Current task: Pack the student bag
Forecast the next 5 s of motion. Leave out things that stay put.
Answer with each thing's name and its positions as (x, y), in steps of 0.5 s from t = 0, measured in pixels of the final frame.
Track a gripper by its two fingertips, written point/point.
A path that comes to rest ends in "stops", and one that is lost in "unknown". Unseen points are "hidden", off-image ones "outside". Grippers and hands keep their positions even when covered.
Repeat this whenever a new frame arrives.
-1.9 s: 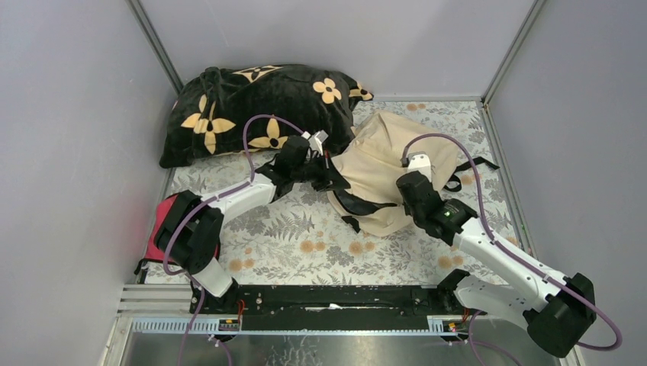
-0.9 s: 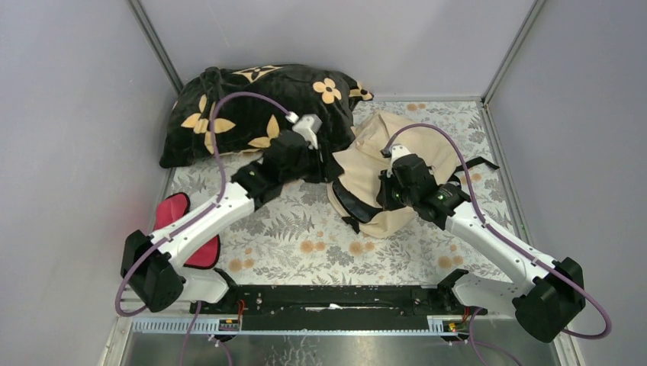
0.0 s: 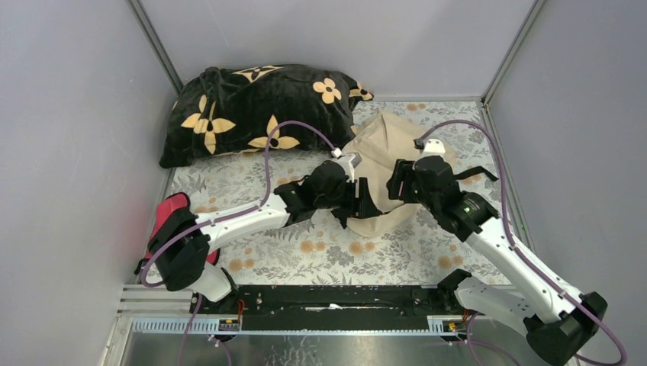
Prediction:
robot's left gripper: (364, 212)/(380, 214) (369, 207)/(385, 207) (371, 207)/(386, 206) (384, 209)/(394, 207) (382, 209)/(395, 208) (386, 210)/(397, 212) (389, 211)/(390, 211) (386, 211)/(386, 211) (378, 209)/(378, 209) (351, 199)/(351, 199) (332, 197)/(332, 197)
robot's right gripper: (388, 183)/(408, 184) (395, 191)/(417, 194) (397, 201)/(420, 207) (396, 207)/(419, 216) (399, 207)/(422, 217) (400, 207)/(422, 218) (399, 208)/(420, 219) (394, 205)/(416, 217) (395, 212)/(395, 212) (402, 213)/(402, 213) (407, 211)/(407, 211)

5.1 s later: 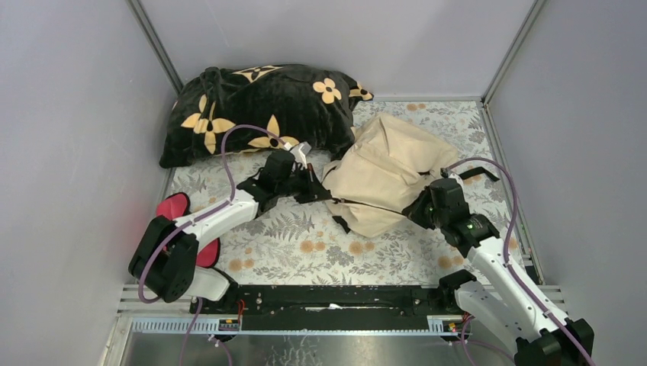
robot's left gripper: (331, 196)/(331, 196) (319, 186)/(319, 186) (342, 221)/(360, 227) (345, 223)/(359, 228) (354, 220)/(354, 220) (353, 220)/(353, 220) (348, 210)/(348, 210) (324, 181)/(324, 181) stops
robot's right gripper: (407, 211)/(407, 211) (388, 182)/(409, 184) (376, 191)/(398, 190) (376, 190)/(399, 190) (371, 209)/(390, 205) (356, 219)/(372, 208) (367, 210)/(367, 210) (379, 210)/(379, 210) (365, 214)/(376, 203) (334, 214)/(346, 197) (341, 200)/(341, 200)

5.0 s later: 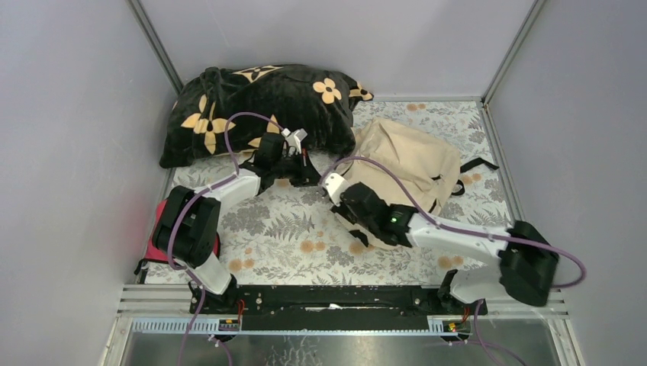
beige backpack: (395, 181) (397, 183) (399, 185) (400, 187) (401, 188) (402, 190) (403, 193) (402, 197) (397, 206) stops
robot's left gripper: (327, 182)/(327, 182) (340, 187)/(340, 187) (340, 196)/(340, 196) (344, 213)/(344, 213) (339, 192)/(339, 192) (348, 187)/(348, 187) (351, 177)/(351, 177) (353, 175)/(353, 175) (337, 134)/(337, 134) (301, 112)/(326, 113) (242, 166)/(272, 159)
robot's right gripper: (343, 201)/(343, 201) (362, 211)/(362, 211) (357, 226)/(367, 216) (341, 223)/(354, 210) (352, 212)/(352, 212) (360, 220)/(360, 220) (362, 222)/(362, 222) (367, 225)/(367, 225) (349, 242)/(365, 224) (387, 143)/(421, 141) (410, 138)/(442, 146)

